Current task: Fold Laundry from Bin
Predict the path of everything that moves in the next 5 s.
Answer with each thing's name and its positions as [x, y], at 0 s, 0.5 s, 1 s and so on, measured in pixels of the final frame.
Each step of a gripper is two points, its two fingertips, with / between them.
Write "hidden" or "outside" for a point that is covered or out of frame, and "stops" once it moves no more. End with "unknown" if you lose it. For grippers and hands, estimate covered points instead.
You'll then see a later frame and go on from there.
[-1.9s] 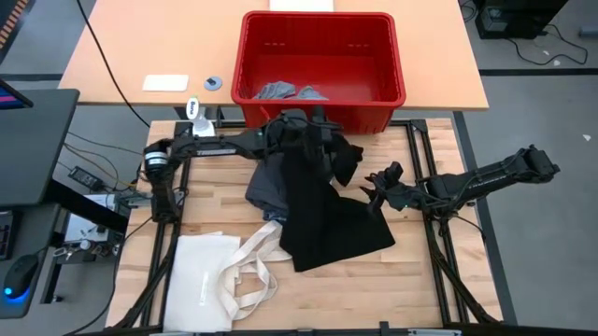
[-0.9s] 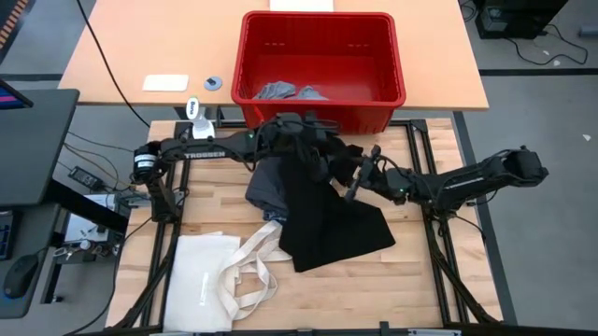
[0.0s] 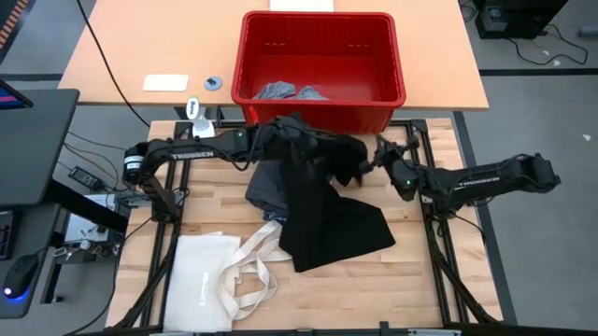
black t-shirt: [327, 207] [327, 206] [327, 206] [327, 206] [326, 207] [319, 213] [315, 220] [312, 226] [311, 223] [311, 217] [313, 214]
robot's left gripper: [319, 136]/[325, 158] [295, 196]/[298, 217] [279, 218]/[289, 234] [288, 223]/[293, 231] [275, 224]/[275, 224] [272, 233]/[272, 233] [270, 269]/[270, 270] [260, 275]/[260, 276] [257, 276]/[257, 277] [262, 264]/[262, 264] [260, 272]/[260, 272]
robot's right gripper: [376, 133]/[377, 133] [366, 152]/[376, 145] [361, 175]/[369, 168] [358, 192]/[364, 183] [356, 210]/[360, 200] [321, 223]/[322, 211] [270, 208]/[272, 195] [275, 190]/[277, 178] [321, 126]/[327, 116] [324, 129]/[329, 118] [349, 80]/[356, 72]

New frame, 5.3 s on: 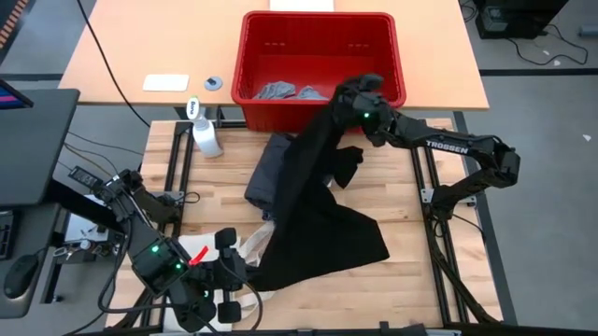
black t-shirt: [315, 213] [311, 223] [314, 220] [320, 212] [327, 207] stops
robot's left gripper: [260, 272]/[260, 272] [258, 277]/[258, 278] [261, 267]/[262, 267] [297, 243]/[297, 244] [350, 233]/[350, 233] [371, 226]/[371, 226] [380, 233]/[379, 241] [353, 231]/[347, 255] [316, 263]/[306, 284] [313, 258]/[307, 272] [313, 264]/[313, 264]
robot's right gripper: [348, 89]/[352, 80] [388, 89]/[394, 82] [339, 174]/[340, 165] [344, 238]/[343, 228] [362, 248]/[363, 238] [362, 252]/[363, 242] [371, 274]/[370, 265] [368, 264]/[368, 255] [361, 244]/[363, 235] stops

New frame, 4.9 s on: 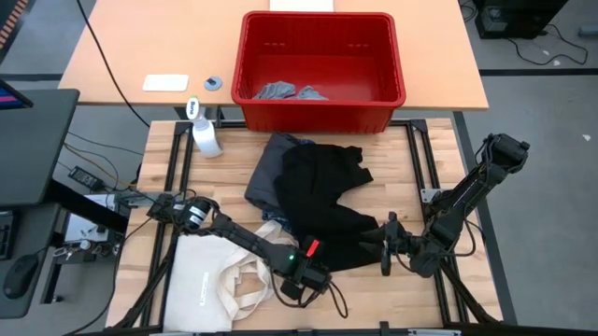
black t-shirt: [325, 206] [332, 196] [339, 185] [356, 191] [376, 202] [395, 213] [405, 221] [405, 221] [401, 219] [398, 217] [388, 197]
folded dark gray garment: [285, 175] [286, 175] [287, 175] [287, 175] [288, 175] [289, 175] [284, 176] [257, 177] [243, 179] [229, 181] [229, 182]
folded blue plaid garment: [291, 189] [291, 189] [291, 189] [291, 189] [291, 189] [291, 189] [288, 189] [264, 188] [252, 189] [239, 190] [239, 190]
robot's left gripper: [311, 264]/[310, 266] [339, 228]/[339, 228] [370, 176]/[371, 177] [376, 225]/[376, 227] [325, 211]/[322, 235] [312, 189]/[311, 208] [294, 165]/[297, 176] [266, 171]/[270, 180] [240, 169]/[244, 179] [284, 174]/[286, 186] [292, 204]/[293, 216]
robot's right gripper: [358, 244]/[360, 234] [359, 267]/[356, 255] [343, 278]/[339, 266] [332, 186]/[339, 178] [350, 176]/[358, 168] [365, 187]/[374, 178] [366, 198]/[373, 188] [365, 198]/[373, 189] [364, 202]/[371, 192] [355, 197]/[362, 187] [334, 172]/[340, 160]

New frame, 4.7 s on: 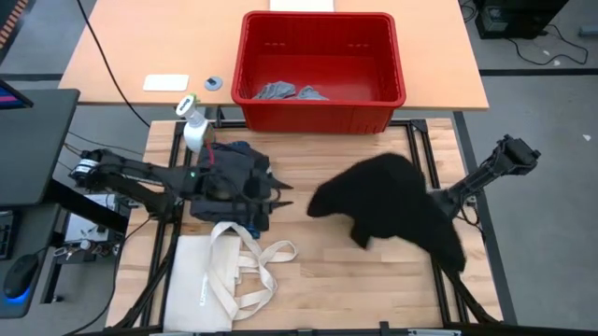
black t-shirt: [390, 204] [387, 192] [386, 195] [363, 203] [326, 202] [313, 199] [317, 213] [312, 198] [310, 192] [309, 186] [309, 186]
robot's left gripper: [293, 188]/[293, 201] [294, 204]/[297, 217] [318, 188]/[322, 205] [320, 183]/[321, 184] [280, 152]/[280, 152] [282, 161]/[282, 162] [290, 181]/[290, 182] [286, 138]/[286, 139] [281, 128]/[282, 129] [281, 128]/[281, 128] [274, 136]/[274, 137]
robot's right gripper: [345, 184]/[351, 173] [334, 174]/[340, 162] [336, 181]/[342, 168] [332, 197]/[337, 185] [357, 226]/[359, 216] [391, 175]/[399, 169] [368, 131]/[378, 124] [303, 221]/[303, 209] [273, 214]/[279, 195] [271, 192]/[283, 180] [290, 216]/[290, 216]

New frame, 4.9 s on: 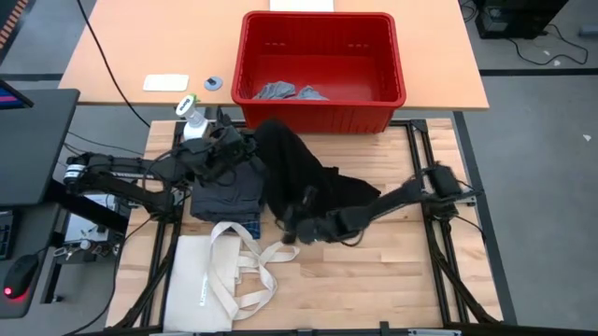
black t-shirt: [307, 181] [315, 203] [323, 226] [331, 237] [332, 234] [330, 233] stops
robot's left gripper: [273, 126]/[273, 126] [274, 210]/[273, 211] [279, 234]/[278, 235] [291, 203]/[291, 205] [301, 232]/[301, 237] [300, 220]/[300, 224] [300, 208]/[301, 212] [301, 208]/[302, 218] [300, 201]/[304, 223] [282, 214]/[285, 237] [293, 224]/[292, 245]
robot's right gripper: [279, 204]/[280, 203] [345, 261]/[345, 260] [380, 233]/[380, 231] [379, 214]/[380, 213] [354, 224]/[354, 223] [340, 210]/[341, 209] [347, 212]/[347, 211] [348, 214]/[349, 213] [349, 220]/[351, 214] [354, 212]/[359, 202] [342, 213]/[346, 202]

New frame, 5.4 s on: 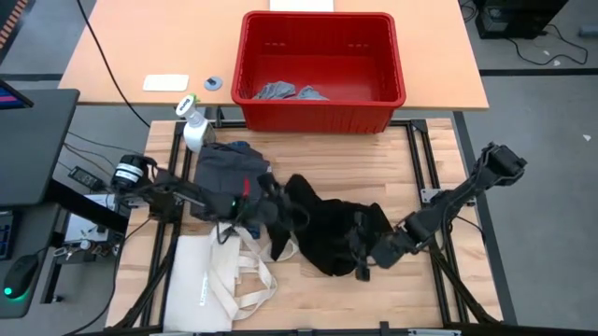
black t-shirt: [329, 227] [327, 224] [330, 212] [330, 212] [331, 213] [331, 214] [329, 217] [325, 220] stops
robot's left gripper: [293, 183]/[299, 197] [300, 186]/[302, 196] [303, 206]/[303, 216] [291, 197]/[289, 206] [287, 185]/[286, 191] [289, 190]/[289, 190] [281, 196]/[281, 196] [283, 196]/[283, 196] [283, 204]/[283, 204] [283, 201]/[283, 205] [272, 214]/[272, 215]
robot's right gripper: [334, 254]/[334, 242] [338, 237]/[342, 226] [345, 209]/[352, 199] [341, 210]/[347, 201] [340, 215]/[347, 205] [336, 221]/[340, 210] [331, 225]/[333, 211] [324, 227]/[330, 208] [321, 239]/[324, 221] [321, 227]/[327, 210] [330, 227]/[338, 211]

